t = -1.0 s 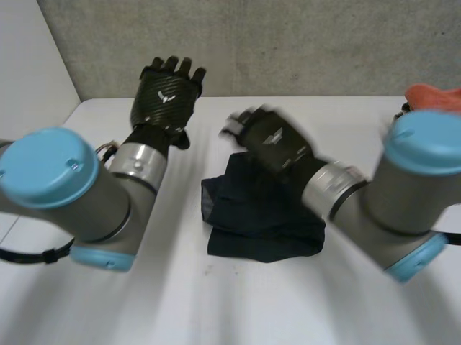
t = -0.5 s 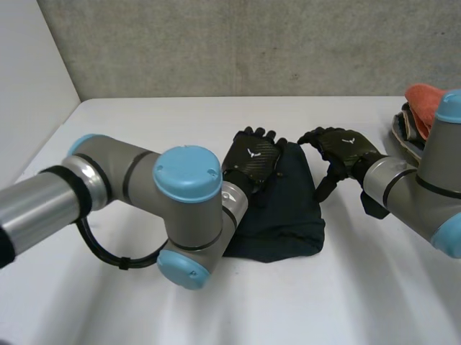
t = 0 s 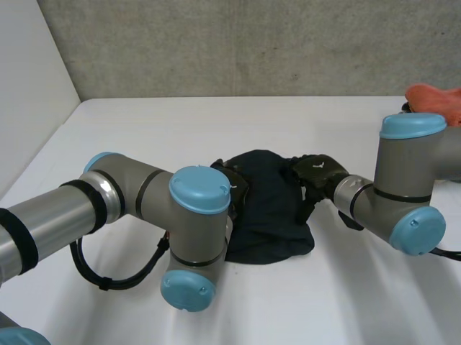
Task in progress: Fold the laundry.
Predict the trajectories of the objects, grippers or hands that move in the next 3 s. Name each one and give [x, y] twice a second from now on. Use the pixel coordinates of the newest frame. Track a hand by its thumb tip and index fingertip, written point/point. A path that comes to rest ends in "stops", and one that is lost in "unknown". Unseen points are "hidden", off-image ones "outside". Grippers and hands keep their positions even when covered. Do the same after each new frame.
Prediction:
dark folded garment: [258, 208] [255, 209] [255, 209] [252, 203] [312, 161] [416, 94] [440, 91]
left robot hand: [240, 220]/[244, 178] [232, 184]/[255, 131] [244, 194]/[293, 110] [246, 196]/[302, 107] [241, 190]/[297, 101] [234, 181]/[290, 92] [236, 185]/[292, 95]
right robot hand: [300, 221]/[284, 170] [311, 196]/[290, 139] [283, 252]/[256, 191] [274, 242]/[250, 196] outside outside outside

